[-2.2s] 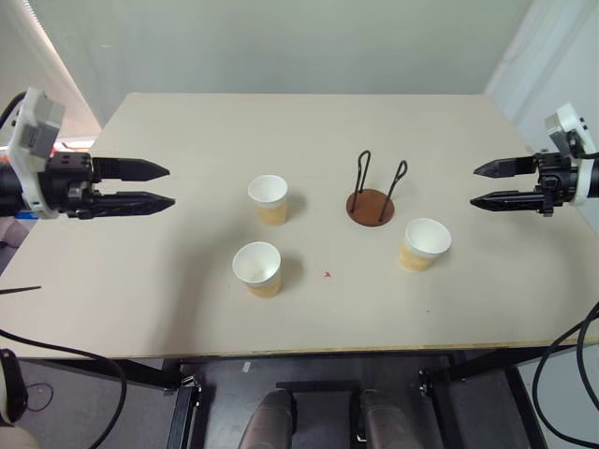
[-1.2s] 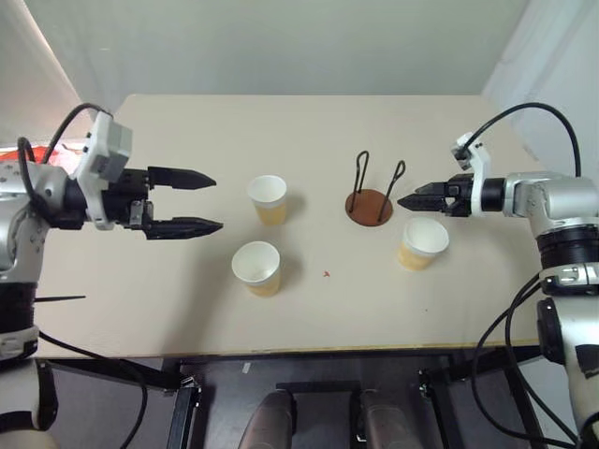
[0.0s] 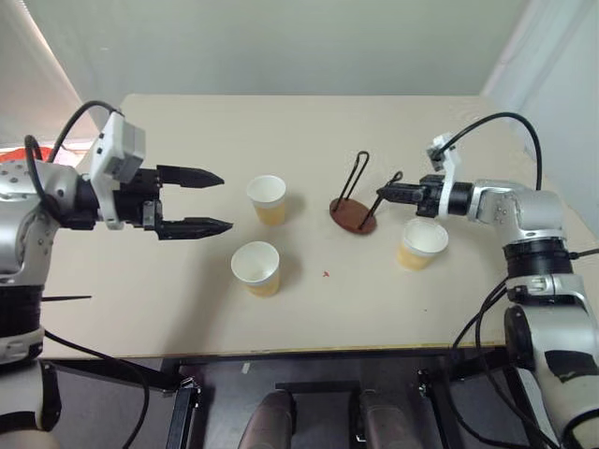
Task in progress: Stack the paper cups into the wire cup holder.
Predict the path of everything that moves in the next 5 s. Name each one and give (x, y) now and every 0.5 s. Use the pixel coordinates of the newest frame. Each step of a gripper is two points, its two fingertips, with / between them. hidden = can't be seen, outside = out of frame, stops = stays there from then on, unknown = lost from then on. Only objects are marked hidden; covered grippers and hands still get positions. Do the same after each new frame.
wire cup holder with wooden base: (360, 201) (332, 241) (329, 255) (329, 261) stops
white and yellow paper cup: (423, 244) (423, 244) (423, 244) (423, 244) (423, 244) (425, 244) (380, 202) (352, 187) (341, 222) (329, 252) (330, 250)
left gripper: (225, 181)/(233, 225) (230, 193)/(233, 239) (237, 202)/(239, 248) (246, 201)/(247, 249) (261, 200)/(259, 252) (253, 207)/(251, 259) (249, 206)/(249, 259) (243, 210)/(244, 264) (247, 228)/(242, 282) (263, 254)/(245, 304) (262, 272)/(246, 307)
right gripper: (382, 189)/(376, 192) (353, 231)/(353, 236) (354, 243)/(359, 266) (374, 236)/(381, 281) (425, 215)/(430, 256) (420, 243)/(423, 263) (388, 203)/(382, 224) (366, 190)/(356, 211) (349, 205)/(351, 233) (338, 198)/(349, 237) (350, 192)/(349, 229)

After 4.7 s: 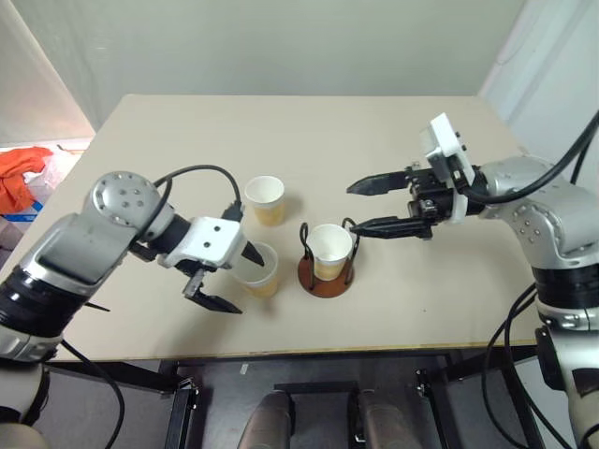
wire cup holder with wooden base: (329, 261) (329, 261) (337, 261) (340, 262) (342, 262) (346, 264) (351, 258) stops
white and yellow paper cup: (329, 252) (330, 249) (339, 250) (343, 251) (346, 252) (349, 253) (353, 254) stops
white and yellow paper cup: (257, 268) (258, 268) (252, 212) (303, 209) (338, 211) (349, 229) (355, 244) (356, 247) stops
white and yellow paper cup: (269, 199) (269, 199) (278, 197) (281, 198) (284, 198) (288, 198) (291, 198) (292, 197) (291, 198) (296, 192) (335, 159)
left gripper: (264, 266)/(242, 312) (261, 277)/(248, 304) (245, 219)/(255, 237) (294, 214)/(300, 234) (331, 211)/(332, 232) (356, 212)/(340, 234) (299, 178)/(291, 201) (288, 183)/(285, 203) (292, 193)/(289, 210) (299, 194)/(300, 207) (328, 163)/(334, 181)
right gripper: (346, 191)/(349, 229) (352, 193)/(348, 228) (389, 215)/(389, 257) (425, 234)/(416, 268) (447, 247)/(433, 275) (450, 251)/(433, 277) (415, 225)/(400, 256) (400, 223)/(386, 257) (412, 227)/(393, 258) (430, 234)/(408, 264) (460, 259)/(438, 288)

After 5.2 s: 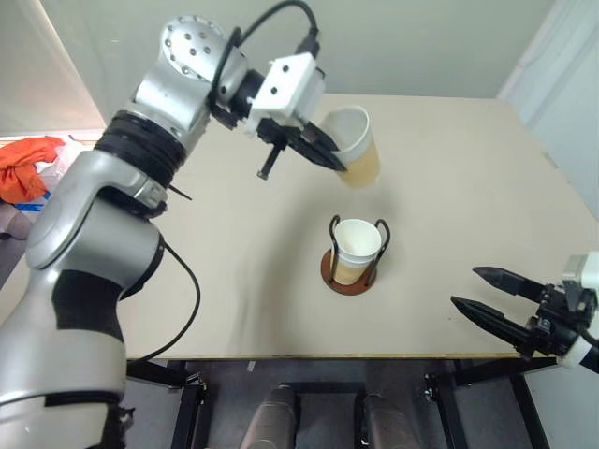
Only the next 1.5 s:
white and yellow paper cup: (350, 146) (358, 198) (355, 224) (347, 242)
left gripper: (340, 151)/(347, 171) (346, 202)/(349, 221) (348, 217)/(343, 237) (346, 178)/(326, 218)
right gripper: (472, 269)/(450, 297) (488, 287)/(465, 318) (485, 275)/(462, 307) (454, 246)/(438, 280)

